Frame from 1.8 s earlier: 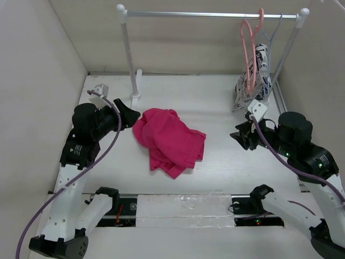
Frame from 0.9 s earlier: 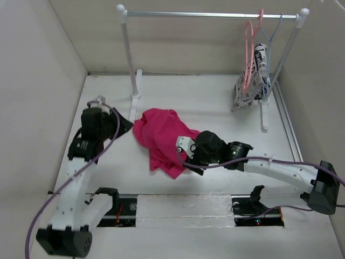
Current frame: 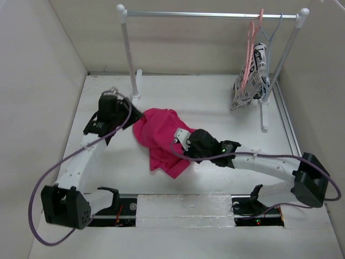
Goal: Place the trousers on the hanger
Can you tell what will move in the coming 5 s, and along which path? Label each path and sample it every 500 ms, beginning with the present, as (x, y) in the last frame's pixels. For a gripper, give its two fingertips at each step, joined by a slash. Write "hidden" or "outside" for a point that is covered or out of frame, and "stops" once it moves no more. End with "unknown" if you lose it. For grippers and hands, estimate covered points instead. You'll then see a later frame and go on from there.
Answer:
magenta trousers: (168, 141) (175, 138) (179, 136) (181, 138) (181, 142) (178, 145) (177, 145) (181, 143) (194, 143) (203, 146) (203, 146)
robot's left gripper: (136, 120)/(144, 115) (164, 132)/(170, 131) (155, 160)/(171, 153) (164, 150)/(166, 149) (151, 143)/(153, 142) (184, 149)/(200, 149) (127, 147)/(137, 135) (133, 146)/(138, 140) (132, 130)/(133, 129) (133, 144)/(148, 136) (142, 161)/(149, 157)
robot's right gripper: (190, 152)/(190, 152) (206, 131)/(206, 131) (210, 109)/(210, 109) (219, 120)/(219, 120) (233, 115)/(233, 115) (221, 119)/(223, 117) (211, 172)/(221, 165) (226, 157)/(226, 157) (266, 141)/(266, 141) (261, 143)/(261, 143) (252, 143)/(252, 143)

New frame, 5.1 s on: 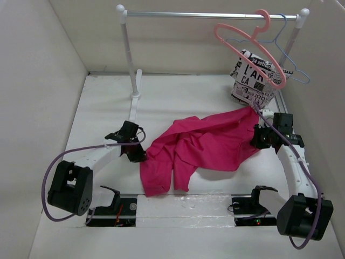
magenta trousers: (203, 146) (189, 135) (189, 136) (186, 134) (186, 130) (180, 135) (172, 140) (170, 143) (170, 144) (170, 144) (177, 142)
robot's left gripper: (144, 160)/(145, 159) (107, 114)/(108, 113) (116, 101)/(127, 95) (155, 173)/(169, 172) (165, 167)/(166, 166) (89, 121)/(91, 120) (49, 129)/(63, 108) (166, 117)/(179, 116) (218, 163)/(232, 175) (217, 174)/(221, 178) (222, 181)/(223, 182)
robot's right gripper: (251, 143)/(251, 143) (242, 148)/(242, 148) (245, 149)/(245, 149) (255, 139)/(255, 139) (253, 138)/(253, 138) (252, 141)/(252, 141) (246, 154)/(246, 154) (251, 136)/(251, 136) (250, 136)/(259, 137) (247, 137)/(248, 137) (259, 128)/(259, 128)

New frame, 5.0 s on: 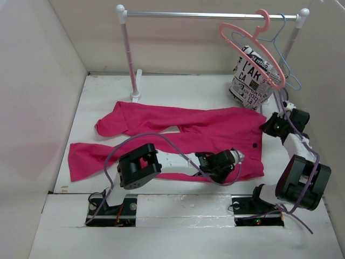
magenta trousers: (177, 142) (199, 140) (199, 140) (199, 140) (199, 140) (199, 140) (199, 140) (199, 140) (199, 140) (198, 139) (193, 136)
robot's left gripper: (224, 181)/(225, 182) (243, 180)/(248, 185) (140, 113)/(147, 109) (141, 130)/(149, 129) (142, 130)/(151, 129) (146, 128)/(147, 128) (143, 123)/(150, 122) (146, 128)/(151, 128) (148, 128)/(149, 128) (118, 104)/(119, 103) (91, 88)/(93, 88)
robot's right gripper: (262, 127)/(262, 127) (278, 118)/(288, 122) (236, 132)/(236, 132) (198, 158)/(202, 155) (183, 168)/(186, 163) (178, 172)/(181, 167) (179, 173)/(184, 165) (182, 173)/(186, 165) (183, 174)/(188, 166) (186, 176)/(193, 166) (188, 179)/(193, 170)

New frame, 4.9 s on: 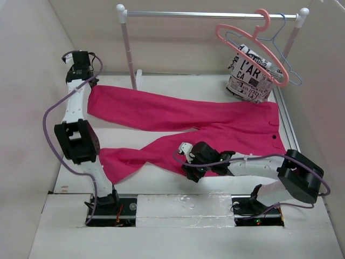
magenta trousers: (193, 136) (195, 138) (195, 139) (195, 139) (195, 139) (198, 135) (201, 135) (200, 138) (195, 141) (193, 143) (193, 143)
robot's left gripper: (89, 87)/(90, 86) (91, 102)/(104, 94) (96, 131)/(103, 125) (106, 153)/(117, 142) (115, 154)/(125, 146) (121, 145)/(122, 144) (122, 122)/(123, 121) (107, 136)/(115, 127) (131, 126)/(145, 124) (158, 138)/(164, 140) (150, 160)/(159, 160)
robot's right gripper: (188, 178)/(193, 170) (193, 181)/(199, 171) (194, 174)/(197, 169) (193, 176)/(196, 167) (161, 165)/(164, 154) (157, 162)/(157, 162) (159, 154)/(159, 154) (174, 175)/(176, 170) (176, 189)/(177, 178) (180, 180)/(182, 171) (200, 165)/(203, 159)

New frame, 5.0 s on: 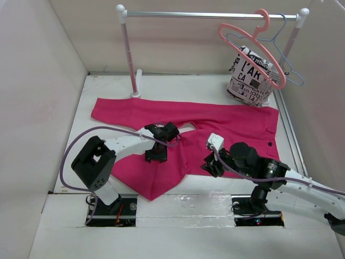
magenta trousers: (193, 143) (193, 143) (196, 139) (191, 135) (188, 137) (190, 142) (191, 144) (191, 145) (193, 144) (197, 139) (196, 140)
pink plastic hanger: (254, 50) (254, 50) (254, 50) (254, 50) (254, 50) (254, 50) (254, 50) (254, 50) (252, 50) (238, 52) (239, 51)
robot's left gripper: (151, 161)/(160, 162) (152, 162)/(156, 162) (140, 134)/(142, 134) (82, 111)/(83, 109) (64, 113)/(65, 111) (67, 112)/(68, 110) (78, 110)/(79, 108) (101, 117)/(103, 116) (99, 117)/(101, 116) (105, 124)/(106, 124) (112, 130)/(114, 129)
robot's right gripper: (200, 166)/(203, 160) (199, 169)/(202, 163) (215, 161)/(215, 160) (205, 153)/(211, 148) (201, 165)/(206, 160) (205, 185)/(212, 179) (242, 141)/(242, 141) (259, 141)/(273, 146) (267, 138)/(267, 138) (281, 135)/(293, 141) (283, 168)/(291, 177)

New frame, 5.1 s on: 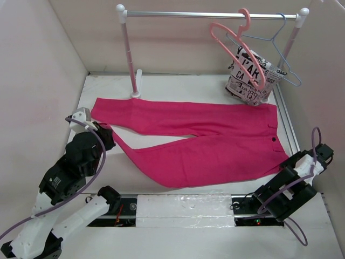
magenta trousers: (196, 140) (196, 140) (194, 138) (194, 134) (195, 130) (188, 120) (189, 119) (189, 119) (189, 119) (189, 119) (182, 134)
blue wire hanger: (269, 52) (269, 52) (269, 52) (270, 52) (269, 52) (268, 52) (269, 51) (270, 52) (269, 53) (267, 54) (264, 59)
robot's left gripper: (110, 129)/(112, 128) (103, 126)/(105, 125) (96, 126)/(98, 125) (71, 118)/(73, 117) (93, 115)/(95, 114) (85, 102)/(87, 101) (88, 104)/(101, 97) (95, 128)/(108, 117) (106, 140)/(118, 128) (109, 127)/(110, 126) (95, 147)/(96, 146)
robot's right gripper: (281, 169)/(287, 177) (282, 164)/(286, 170) (286, 166)/(288, 169) (298, 152)/(298, 152) (295, 125)/(295, 125) (283, 104)/(283, 104) (276, 99)/(284, 102) (265, 113)/(265, 113) (235, 135)/(243, 137) (236, 132)/(236, 132) (235, 151)/(235, 151)

